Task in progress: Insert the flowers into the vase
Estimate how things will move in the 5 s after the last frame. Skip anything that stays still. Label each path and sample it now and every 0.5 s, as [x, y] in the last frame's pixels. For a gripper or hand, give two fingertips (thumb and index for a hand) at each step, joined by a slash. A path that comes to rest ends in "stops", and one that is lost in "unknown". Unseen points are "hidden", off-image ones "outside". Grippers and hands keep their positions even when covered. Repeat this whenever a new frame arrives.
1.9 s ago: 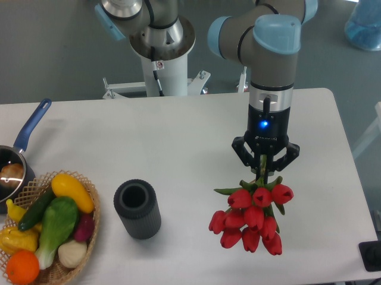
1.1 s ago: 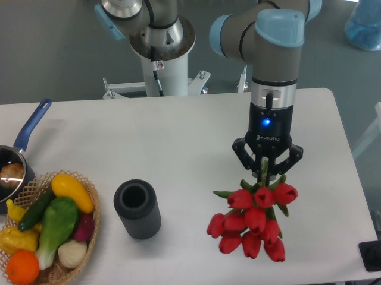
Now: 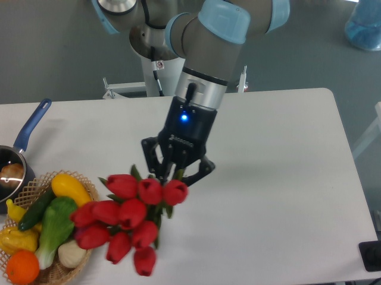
red tulip bouquet: [128, 216] [91, 199] [75, 191] [70, 189] [67, 190] [71, 189] [82, 184] [88, 181] [92, 179] [97, 178] [101, 177]
gripper: [167, 202]/[159, 198] [136, 200]/[128, 195] [124, 199]/[117, 194] [116, 197]/[110, 192] [113, 198]/[108, 193] [109, 199]/[103, 193] [115, 200]/[110, 193] [117, 198]/[112, 191] [116, 195]/[111, 189] [117, 196]/[113, 190] [122, 197]/[118, 191]

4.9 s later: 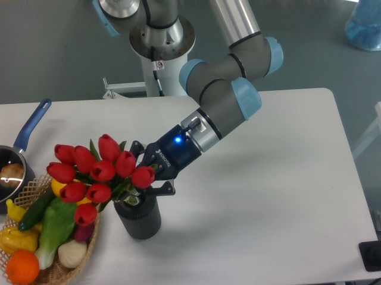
red tulip bouquet: [100, 178] [104, 176] [108, 174] [114, 176] [120, 180] [122, 183] [124, 186] [131, 190] [135, 186] [142, 181] [152, 176]
gripper: [120, 199]/[116, 192] [127, 196]/[122, 190] [125, 195]/[121, 189] [129, 196]/[125, 190] [134, 200]/[130, 193] [136, 202]/[131, 195] [137, 202]/[131, 193] [138, 204]/[129, 191] [141, 206]/[129, 188] [148, 207]/[133, 186] [153, 207]/[137, 185]

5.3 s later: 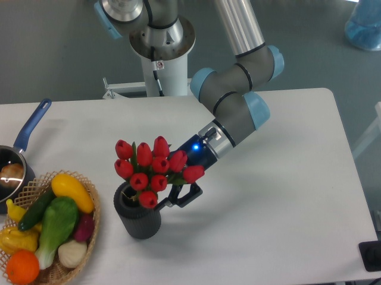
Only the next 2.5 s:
red tulip bouquet: [155, 173] [141, 186] [141, 186] [147, 184] stops
dark grey ribbed vase: [138, 209] [144, 209] stops
human hand: outside outside outside [142, 284]/[176, 258] [131, 267]/[167, 242] [120, 259]/[152, 237]
gripper: [155, 208]/[138, 184] [158, 209]/[139, 182] [161, 209]/[140, 180] [186, 206]/[160, 179] [230, 178]/[200, 160] [265, 114]/[232, 105]

